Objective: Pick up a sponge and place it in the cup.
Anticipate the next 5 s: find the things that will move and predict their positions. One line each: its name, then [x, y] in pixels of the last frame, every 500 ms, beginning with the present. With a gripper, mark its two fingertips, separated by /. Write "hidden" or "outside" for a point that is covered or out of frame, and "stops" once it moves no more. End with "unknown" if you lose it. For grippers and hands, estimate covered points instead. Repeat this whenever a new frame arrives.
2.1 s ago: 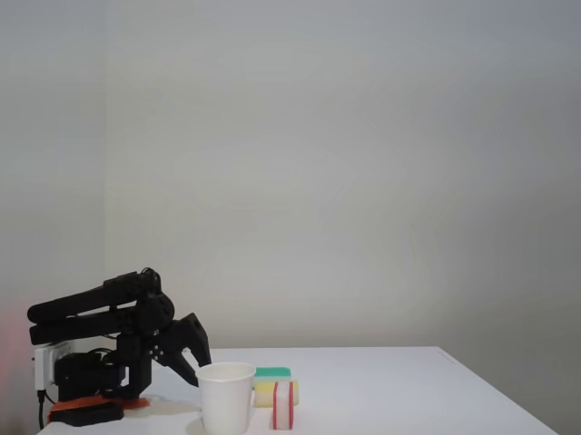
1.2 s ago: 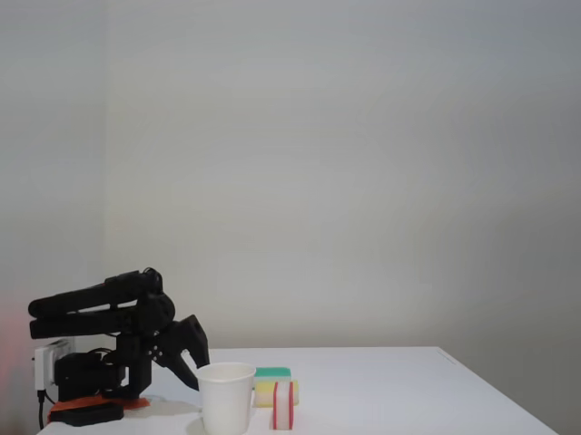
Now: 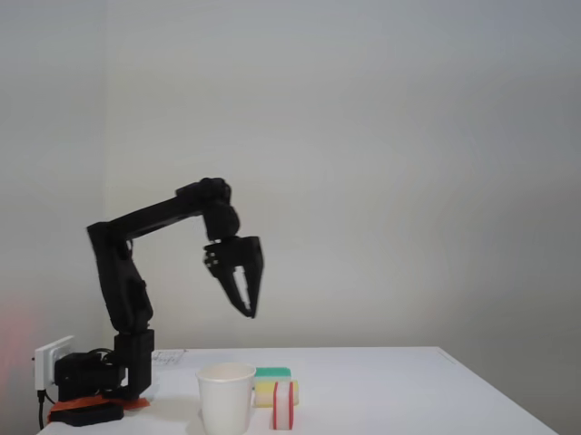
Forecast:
red and white sponge: [283, 405] [283, 405] [283, 405] [283, 405] [283, 405] [294, 405] [301, 373] [301, 322] [260, 295] [231, 327] [225, 346]
black robot gripper: [250, 316]/[254, 316] [284, 346]/[291, 346] [275, 370]/[296, 369] [261, 380]/[296, 377] [267, 394]/[305, 390] [282, 401]/[308, 403] [290, 368]/[308, 373] [290, 315]/[309, 319] [247, 290]/[268, 292] [214, 323]/[238, 329] [205, 337]/[232, 337]

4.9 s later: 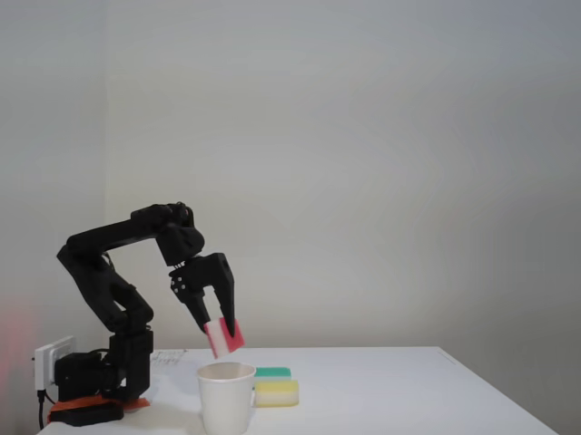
red and white sponge: [224, 337] [231, 381] [226, 389] stops
black robot gripper: [206, 334]/[232, 337] [200, 351]/[229, 339] [219, 333]/[231, 327] [228, 329]/[234, 327] [220, 371]/[225, 368] [202, 393]/[208, 389] stops

